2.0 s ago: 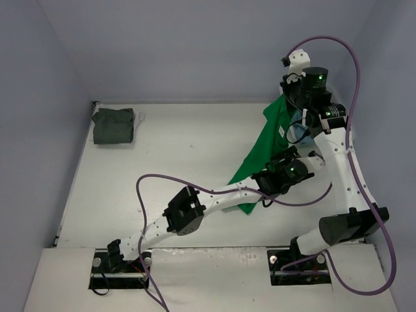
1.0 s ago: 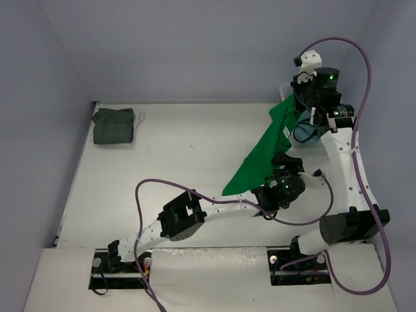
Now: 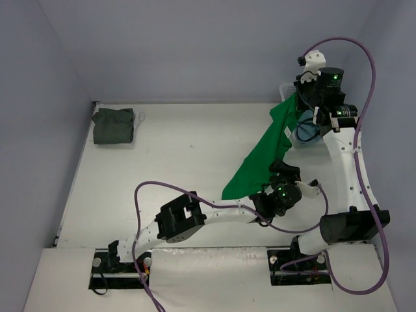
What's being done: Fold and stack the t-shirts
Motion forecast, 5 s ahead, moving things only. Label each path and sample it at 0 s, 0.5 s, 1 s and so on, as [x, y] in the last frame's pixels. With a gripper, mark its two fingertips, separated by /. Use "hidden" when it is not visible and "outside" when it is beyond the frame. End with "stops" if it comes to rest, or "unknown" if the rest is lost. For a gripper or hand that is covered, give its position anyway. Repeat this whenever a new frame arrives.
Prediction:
green t-shirt: [265, 156] [264, 156] [265, 156] [262, 158] [239, 142] [224, 133] [230, 151] [230, 153] stops
robot's left gripper: [276, 161]/[280, 172] [273, 146]/[277, 153] [271, 149]/[271, 149] [259, 145]/[259, 145] [217, 106]/[217, 106] [193, 100]/[193, 100] [216, 135]/[223, 144] [219, 129]/[228, 138] [229, 150]/[237, 160] [233, 166]/[241, 175] [240, 168]/[249, 176]
robot's right gripper: [299, 95]/[299, 95] [296, 96]/[296, 96] [296, 96]/[296, 96] [292, 107]/[292, 107] [291, 108]/[291, 108] [276, 114]/[276, 114] [271, 127]/[271, 127] stops

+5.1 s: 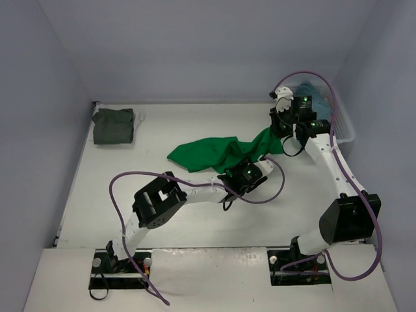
green t-shirt: [228, 154] [227, 154] [227, 151] [227, 144] [217, 143] [228, 146] [227, 152] [223, 159] [219, 164] [214, 166] [206, 170]
robot's left gripper: [241, 169]/[249, 178] [247, 172]/[255, 181] [247, 174]/[247, 174] [207, 129]/[207, 129] [191, 116]/[191, 116] [182, 101]/[182, 101] [176, 103]/[176, 103] [171, 121]/[171, 121] [190, 127]/[190, 127] [188, 127]/[188, 127] [169, 125]/[169, 125]
robot's right gripper: [272, 129]/[272, 129] [271, 129]/[271, 129] [271, 129]/[271, 129] [269, 138]/[269, 138] [263, 135]/[263, 135] [280, 125]/[280, 125] [291, 97]/[291, 97] [311, 102]/[311, 102] [279, 109]/[279, 109] [244, 125]/[244, 125] [229, 137]/[237, 131]

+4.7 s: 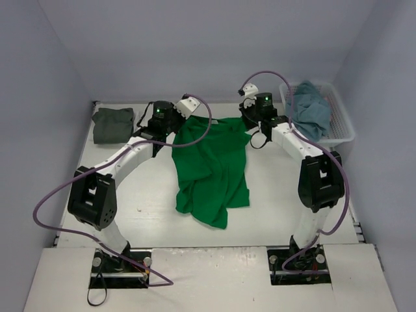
green t-shirt: [211, 166] [202, 173] [179, 166] [164, 162] stops
robot's left gripper: [178, 118]/[178, 118] [166, 128]/[166, 128] [141, 128]/[141, 128] [134, 135]/[134, 135] [131, 142]/[131, 142] [132, 142]/[132, 142] [132, 141]/[132, 141] [132, 144]/[132, 144] stops
robot's right gripper: [244, 120]/[246, 120] [203, 166]/[204, 164] [203, 203]/[203, 203] [199, 215]/[199, 215] [194, 212]/[194, 209] [199, 207]/[199, 202] [199, 213]/[199, 208] [196, 208]/[196, 204] [195, 204]/[195, 204] [197, 203]/[198, 197] [198, 197]/[199, 190]

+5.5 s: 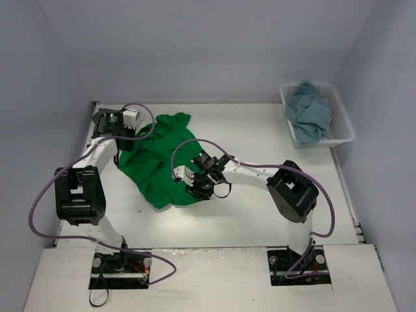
green t-shirt: [164, 161] [168, 160] [180, 153] [192, 146] [193, 148] [193, 149] [193, 149] [194, 149] [196, 151] stops
robot's left gripper: [131, 147]/[131, 147] [129, 149]/[129, 149] [135, 150]/[135, 150] [153, 161]/[153, 161] [155, 171]/[155, 171] [154, 170]/[154, 170] [154, 169]/[154, 169] [153, 169]/[153, 169] [147, 164]/[157, 168] [196, 172]/[200, 187] [196, 173]/[201, 186]
robot's right gripper: [197, 200]/[198, 198] [208, 189]/[208, 189] [229, 162]/[229, 162] [246, 145]/[253, 141] [223, 158]/[231, 148] [232, 184]/[238, 174] [233, 181]/[238, 171] [237, 177]/[237, 177] [253, 166]/[253, 166] [252, 170]/[252, 170] [254, 174]/[254, 174]

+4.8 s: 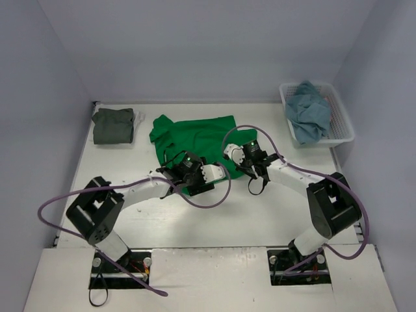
robot's left gripper: [196, 173]/[201, 186] [197, 173]/[201, 186] [199, 181]/[203, 194] [202, 179]/[207, 192] [206, 184]/[207, 186] [201, 185]/[201, 185] [180, 153]/[180, 153] [146, 132]/[146, 132] [156, 137]/[159, 138] [195, 164]/[199, 172] [189, 171]/[192, 180]
robot's right gripper: [252, 171]/[252, 171] [254, 174]/[254, 174] [254, 174]/[254, 174] [254, 174]/[254, 174] [255, 175]/[255, 175] [255, 174]/[255, 174] [261, 167]/[261, 167] [258, 163]/[260, 162] [255, 167]/[255, 167] stops

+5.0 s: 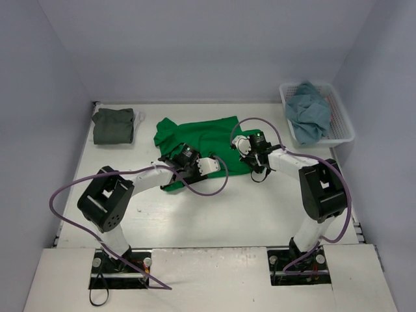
robot's left gripper: [189, 169]/[191, 178] [188, 166]/[191, 175] [192, 158]/[196, 167] [184, 164]/[188, 173] [182, 163]/[185, 171] [184, 165]/[184, 165] [185, 148]/[185, 148] [183, 148]/[183, 148] [170, 144]/[170, 144] [167, 145]/[167, 145] [163, 144]/[163, 144]
robot's right gripper: [254, 168]/[254, 168] [254, 169]/[254, 169] [254, 169]/[254, 169] [254, 169]/[254, 169] [254, 169]/[254, 169] [254, 170]/[254, 170] [255, 169]/[255, 169] [255, 169]/[259, 165] [258, 168]/[259, 166] [259, 167]/[262, 164] [263, 163]/[263, 163]

